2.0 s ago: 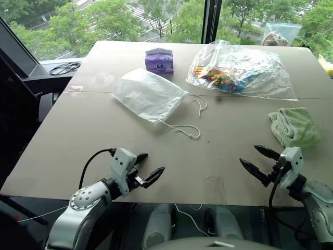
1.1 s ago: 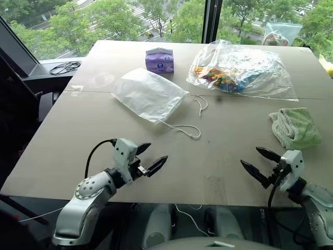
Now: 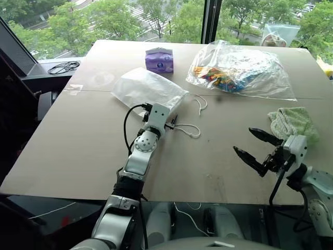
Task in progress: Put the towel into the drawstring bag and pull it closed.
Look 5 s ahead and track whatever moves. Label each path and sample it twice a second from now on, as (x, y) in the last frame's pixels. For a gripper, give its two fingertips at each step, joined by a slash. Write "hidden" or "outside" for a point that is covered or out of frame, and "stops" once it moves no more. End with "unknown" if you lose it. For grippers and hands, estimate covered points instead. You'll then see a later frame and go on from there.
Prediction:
white drawstring bag: (149, 94) (145, 92) (143, 90) (142, 85) (144, 86) (146, 88) (144, 89) (153, 90) (162, 92) (168, 93) (169, 82)
green towel: (295, 127) (295, 127) (295, 127) (295, 127) (296, 128) (297, 129) (282, 129) (236, 121) (200, 114) (195, 94) (194, 81)
left gripper: (159, 108)/(177, 114) (158, 110)/(166, 114) (155, 103)/(158, 105) (151, 82)/(153, 83) (153, 83)/(155, 85) (154, 86)/(156, 88) (155, 87)/(157, 89) (160, 84)/(162, 86) (168, 81)/(170, 83) (167, 83)/(169, 85) (171, 65)/(173, 67)
right gripper: (233, 146)/(249, 128) (237, 145)/(254, 128) (242, 140)/(261, 124) (267, 119)/(291, 107) (279, 121)/(297, 112) (286, 125)/(295, 121) (278, 128)/(282, 125) (237, 120)/(240, 117) (205, 111)/(207, 109) (201, 93)/(203, 90) (198, 81)/(201, 78)

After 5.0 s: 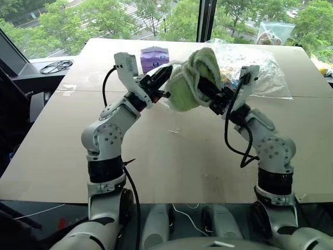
white drawstring bag: (169, 82) (162, 69) (159, 60) (243, 34) (219, 72) (224, 77) (224, 77) (224, 76) (224, 75) stops
green towel: (194, 81) (181, 91) (182, 100) (198, 67) (191, 90) (211, 113) (214, 123) (216, 122) (216, 118) (216, 114) (216, 109)
left gripper: (171, 65)/(173, 67) (175, 60)/(176, 62) (183, 76)/(184, 78) (185, 89)/(186, 91) (183, 87)/(184, 89) (164, 86)/(167, 91) (191, 88)/(196, 101) (201, 88)/(204, 96) (203, 89)/(205, 91) (203, 84)/(205, 86) (203, 79)/(205, 81)
right gripper: (198, 81)/(201, 78) (179, 90)/(182, 88) (182, 96)/(184, 93) (200, 70)/(203, 67) (192, 90)/(195, 87) (213, 114)/(216, 110) (217, 123)/(221, 120) (218, 122)/(221, 119) (218, 118)/(222, 115) (218, 114)/(221, 111) (217, 109)/(220, 106)

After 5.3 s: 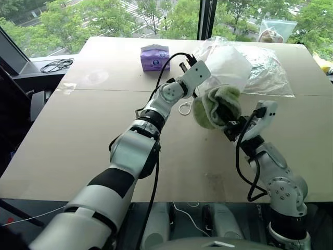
white drawstring bag: (224, 73) (219, 64) (200, 57) (186, 54) (183, 66) (191, 71) (188, 73) (197, 43) (193, 45) (184, 57) (187, 68)
green towel: (216, 107) (217, 70) (197, 79) (209, 56) (220, 44) (241, 43) (232, 57) (209, 85) (207, 89) (210, 87) (211, 87)
left gripper: (203, 76)/(205, 78) (195, 47)/(197, 49) (188, 27)/(189, 29) (164, 28)/(166, 30) (182, 46)/(183, 48) (197, 48)/(198, 50) (204, 45)/(204, 48) (212, 46)/(213, 49) (214, 55)/(214, 57) (214, 66)/(214, 68) (214, 78)/(214, 80)
right gripper: (217, 106)/(220, 104) (219, 71)/(224, 68) (200, 80)/(204, 76) (213, 54)/(219, 51) (227, 41)/(232, 37) (253, 37)/(259, 34) (232, 55)/(238, 52) (205, 90)/(209, 87) (202, 93)/(205, 91) (205, 88)/(209, 85) (206, 90)/(209, 88)

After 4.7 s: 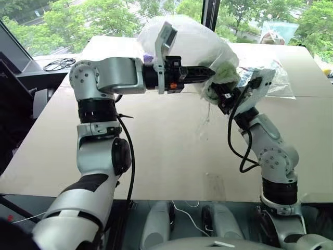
white drawstring bag: (191, 52) (184, 78) (177, 97) (173, 101) (162, 95) (163, 97) (162, 97) (158, 101) (153, 104) (149, 107) (149, 107)
green towel: (220, 82) (205, 91) (195, 103) (190, 110) (173, 109) (173, 111) (172, 111) (169, 114) (165, 119) (162, 122) (161, 122)
left gripper: (215, 72)/(215, 74) (214, 82)/(214, 84) (211, 99)/(211, 101) (195, 92)/(195, 94) (166, 83)/(166, 85) (168, 91)/(168, 92) (168, 91)/(168, 93) (158, 101)/(158, 103) (148, 114)/(148, 116) (141, 129)/(141, 131) (153, 136)/(154, 138)
right gripper: (211, 85)/(215, 83) (202, 94)/(205, 91) (193, 107)/(196, 104) (183, 111)/(188, 109) (174, 123)/(185, 115) (182, 121)/(194, 114) (178, 134)/(195, 120) (185, 129)/(196, 120) (191, 124)/(196, 120) (194, 121)/(197, 119) (194, 122)/(196, 120)

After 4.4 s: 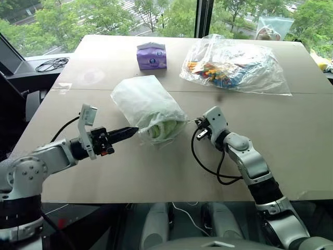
white drawstring bag: (149, 107) (149, 107) (148, 107) (146, 107) (151, 108) (173, 100) (186, 94) (186, 94) (185, 94) (185, 94) (185, 82)
green towel: (162, 122) (161, 122) (161, 122) (159, 122) (166, 120) (189, 110) (203, 104) (202, 104) (202, 104) (202, 103) (193, 91)
left gripper: (138, 128)/(138, 130) (150, 135)/(151, 137) (162, 141)/(164, 144) (163, 149)/(165, 152) (141, 150)/(142, 152) (127, 139)/(128, 141) (146, 131)/(153, 135) (189, 120)/(195, 127) (187, 124)/(189, 127) (166, 117)/(169, 119) (118, 91)/(120, 92)
right gripper: (195, 121)/(197, 119) (194, 122)/(196, 120) (193, 123)/(195, 121) (193, 122)/(195, 120) (203, 108)/(205, 107) (223, 94)/(225, 93) (228, 85)/(230, 84) (225, 85)/(227, 84) (226, 84)/(228, 83) (227, 84)/(229, 83) (234, 84)/(236, 83)

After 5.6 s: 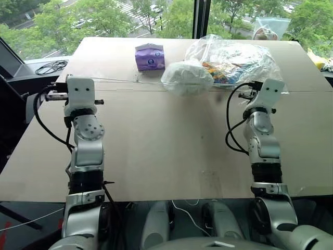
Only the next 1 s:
white drawstring bag: (187, 78) (182, 85) (181, 85)
green towel: (189, 80) (185, 90) (185, 91)
left gripper: (69, 75)/(71, 75) (67, 89)/(69, 89) (85, 91)/(94, 91)
right gripper: (255, 86)/(257, 85) (261, 99)/(263, 98) (257, 90)/(265, 89)

